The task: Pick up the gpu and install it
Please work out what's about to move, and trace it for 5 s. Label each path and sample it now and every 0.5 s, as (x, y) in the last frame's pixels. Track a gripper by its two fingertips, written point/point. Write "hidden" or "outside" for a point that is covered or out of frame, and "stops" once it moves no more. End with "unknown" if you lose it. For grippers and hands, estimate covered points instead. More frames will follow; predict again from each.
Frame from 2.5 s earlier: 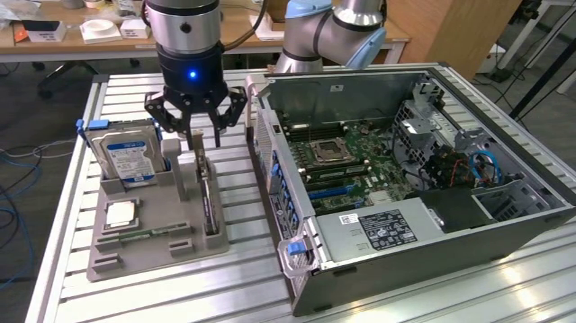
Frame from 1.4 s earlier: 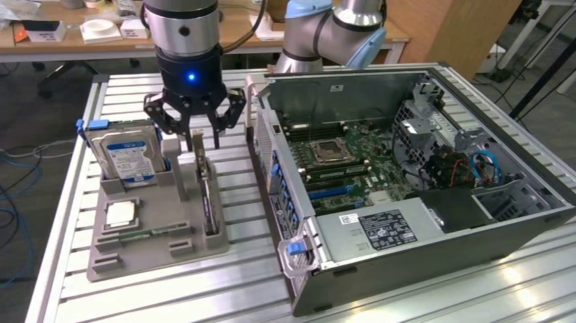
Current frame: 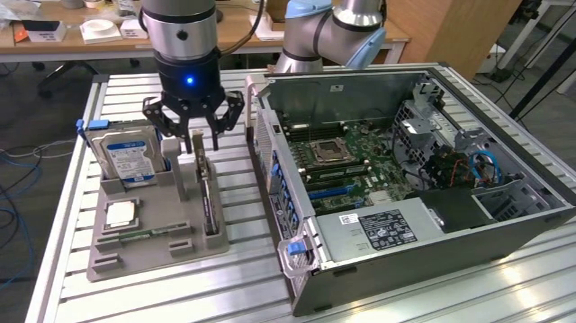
gripper: (214, 148)/(191, 151) (214, 149)/(190, 152) (213, 151)/(190, 153) (213, 152)/(189, 155) (213, 154)/(190, 157) (214, 156)/(190, 159) (214, 158)/(190, 161) (214, 160)/(189, 162) (214, 161)/(189, 164) stops

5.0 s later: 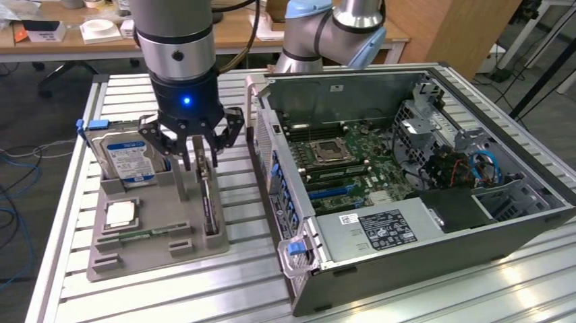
gripper: (214, 165)/(189, 168) (214, 167)/(189, 170) (213, 169)/(189, 172) (213, 171)/(188, 174) (213, 172)/(188, 176) (213, 174)/(188, 178) (213, 176)/(187, 179) (212, 177)/(187, 181) stops

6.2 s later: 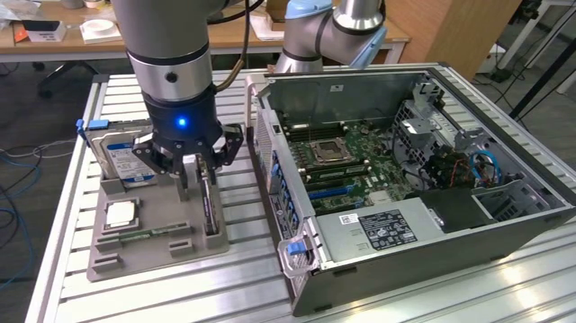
gripper: (212, 182)/(186, 186) (212, 183)/(187, 187) (213, 185)/(187, 188) (213, 186)/(188, 190) (213, 188)/(188, 192) (214, 190)/(189, 193) (214, 191)/(190, 195) (214, 193)/(190, 197) (215, 195)/(191, 198) stops

